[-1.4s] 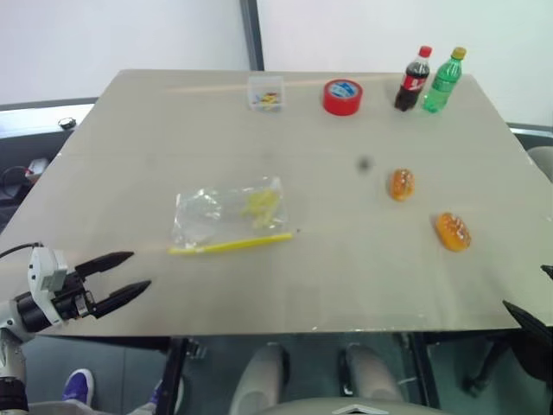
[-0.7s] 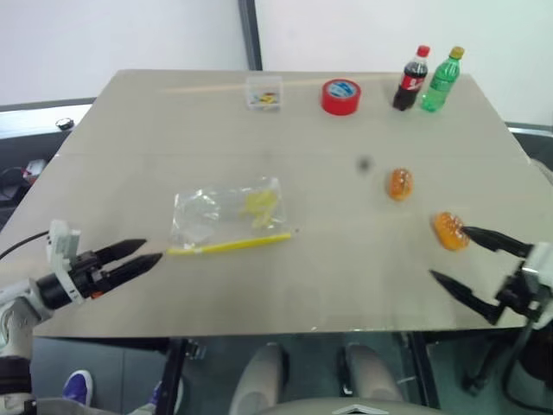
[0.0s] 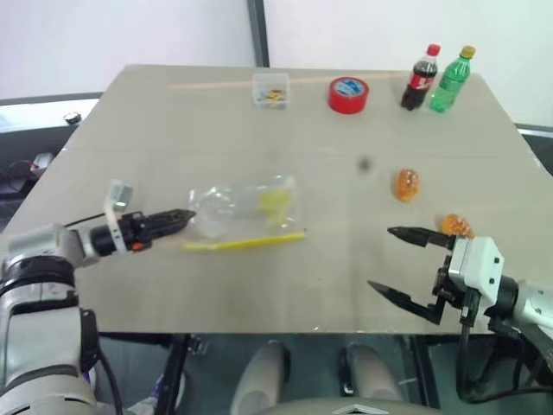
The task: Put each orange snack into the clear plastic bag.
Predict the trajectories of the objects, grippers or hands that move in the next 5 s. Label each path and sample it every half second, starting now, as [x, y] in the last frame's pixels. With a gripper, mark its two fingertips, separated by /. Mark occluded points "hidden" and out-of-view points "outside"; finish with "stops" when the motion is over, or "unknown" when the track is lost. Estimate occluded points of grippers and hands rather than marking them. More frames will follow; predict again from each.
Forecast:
clear plastic bag with yellow zipper: [245, 214] [262, 213] [278, 212] [288, 211] [288, 211] [295, 208] [311, 202] [328, 196] [325, 186] [319, 180] [328, 178]
left gripper: [196, 213]/[188, 222] [214, 216]/[207, 230] [231, 220]/[226, 237] [242, 220]/[237, 240] [241, 215]/[232, 235] [251, 211]/[241, 231] [272, 208]/[263, 226] [294, 205]/[285, 221] [295, 192]/[292, 196] [291, 183]/[289, 186] [269, 177]/[267, 180]
right gripper: [367, 281]/[387, 229] [364, 282]/[387, 232] [361, 283]/[386, 234] [360, 284]/[388, 237] [357, 281]/[386, 235] [356, 278]/[386, 233] [358, 276]/[388, 230] [359, 273]/[390, 228] [344, 236]/[366, 199] [349, 209]/[358, 184] [356, 171]/[360, 160]

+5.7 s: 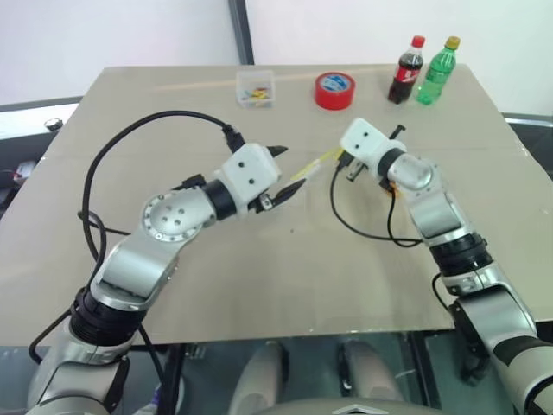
clear plastic bag with yellow zipper: [321, 165] [321, 164] [318, 167] [316, 169] [322, 173] [328, 175] [326, 176] [329, 176] [326, 171] [324, 173] [322, 182]
left gripper: [289, 148]/[306, 179] [302, 172]/[308, 180] [287, 169]/[289, 173] [290, 171]/[292, 176] [289, 179]/[291, 184] [288, 182]/[289, 187] [287, 178]/[288, 182] [284, 178]/[286, 182] [283, 176]/[285, 182] [285, 179]/[287, 184] [285, 192]/[287, 197]
right gripper: [344, 149]/[348, 144] [339, 147]/[343, 143] [337, 178]/[360, 150] [319, 168]/[338, 136] [339, 173]/[352, 155] [359, 178]/[365, 172] [353, 180]/[359, 175] [363, 175]/[374, 167] [345, 177]/[363, 167] [327, 176]/[340, 171] [325, 191]/[333, 180]

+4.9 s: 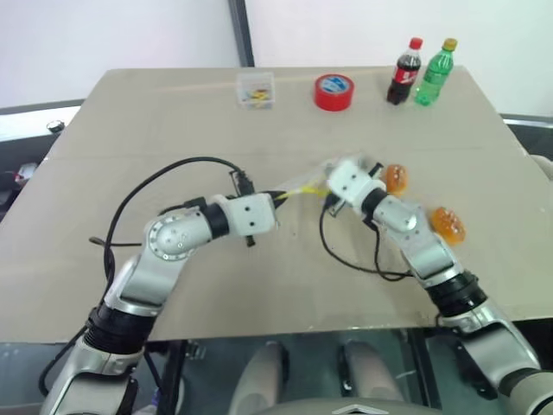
clear plastic bag with yellow zipper: [325, 180] [311, 190] [307, 162] [308, 155] [312, 164] [318, 181] [322, 184] [327, 184] [327, 193] stops
small orange bun: [395, 180] [395, 180] hidden [396, 180] [375, 181] [335, 182] [335, 186] [355, 192] [341, 190] [334, 188] [334, 192]
left gripper: [286, 192]/[288, 197] [282, 193]/[283, 198] [269, 171]/[271, 176] [268, 163]/[270, 167] [278, 175]/[280, 180] [297, 193]/[298, 199] [298, 194]/[299, 199] [296, 188]/[298, 194] [300, 205]/[301, 211] [289, 187]/[291, 192] [291, 177]/[293, 182]
right gripper: [327, 187]/[333, 180] [320, 206]/[332, 180] [341, 186]/[366, 155] [382, 187]/[410, 174] [369, 189]/[387, 178] [333, 197]/[350, 180] [329, 201]/[349, 182] [341, 201]/[364, 183] [333, 201]/[357, 183] [346, 201]/[374, 179] [434, 222]/[462, 214]

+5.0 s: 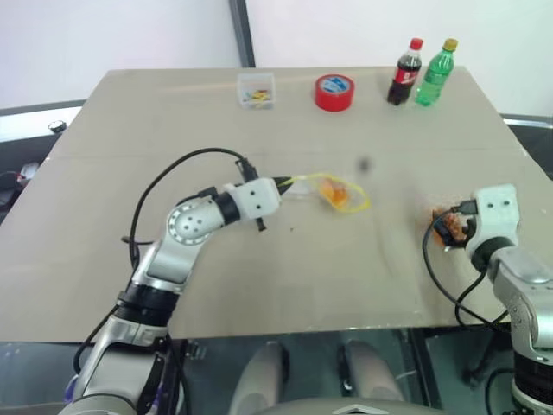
clear plastic bag with yellow zipper: [326, 190] [324, 191] [314, 190] [303, 194] [295, 199] [293, 199] [302, 188] [301, 187] [305, 179] [309, 171] [313, 164]
small orange bun: [334, 192] [333, 192] [331, 194] [318, 195] [309, 196] [304, 210] [295, 198] [297, 195] [298, 185] [298, 174] [299, 165]
large orange bun: [447, 225] [448, 221] [355, 204] [326, 200] [322, 198] [320, 204] [318, 196] [320, 195] [320, 188] [320, 181] [321, 176]
left gripper: [291, 177]/[293, 182] [293, 176]/[296, 180] [294, 179]/[296, 184] [295, 196]/[296, 201] [293, 208]/[293, 214] [286, 198]/[288, 204] [277, 178]/[281, 182] [277, 177]/[281, 182] [280, 165]/[284, 170] [282, 153]/[286, 158] [284, 144]/[289, 149]
right gripper: [434, 222]/[462, 214] [441, 228]/[461, 216] [352, 216]/[370, 203] [320, 212]/[338, 198] [315, 209]/[335, 189] [308, 213]/[332, 182] [347, 220]/[372, 188] [342, 198]/[347, 193] [347, 197]/[359, 184] [351, 196]/[372, 175] [349, 194]/[372, 166]

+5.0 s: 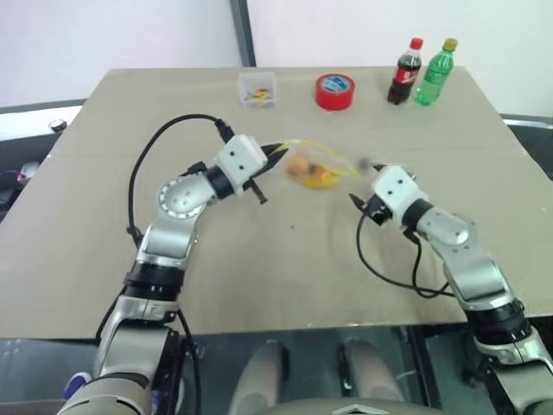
clear plastic bag with yellow zipper: [313, 164] [312, 164] [320, 170] [337, 189] [336, 190] [335, 188] [335, 188] [335, 187] [335, 187] [337, 186] [345, 183]
small orange bun: [299, 165] [300, 169] [319, 176] [342, 185] [341, 186] [341, 185] [341, 185] [341, 185] [341, 185] [340, 186] [348, 186]
large orange bun: [321, 176] [322, 171] [340, 172] [359, 187] [359, 187] [359, 186] [359, 186] [359, 186] [359, 186] [359, 186] [367, 185]
left gripper: [284, 144]/[289, 149] [281, 145]/[285, 151] [285, 155]/[289, 160] [298, 188]/[300, 194] [306, 191]/[307, 197] [306, 190]/[307, 196] [305, 190]/[306, 196] [305, 189]/[306, 195] [306, 189]/[307, 195] [308, 190]/[308, 196] [310, 179]/[310, 185]
right gripper: [349, 194]/[372, 166] [356, 170]/[365, 159] [368, 170]/[373, 162] [379, 220]/[389, 206] [325, 206]/[334, 177] [307, 197]/[312, 182] [309, 196]/[311, 184] [311, 195]/[312, 188] [313, 195]/[314, 188] [343, 197]/[345, 191] [398, 183]/[400, 177]

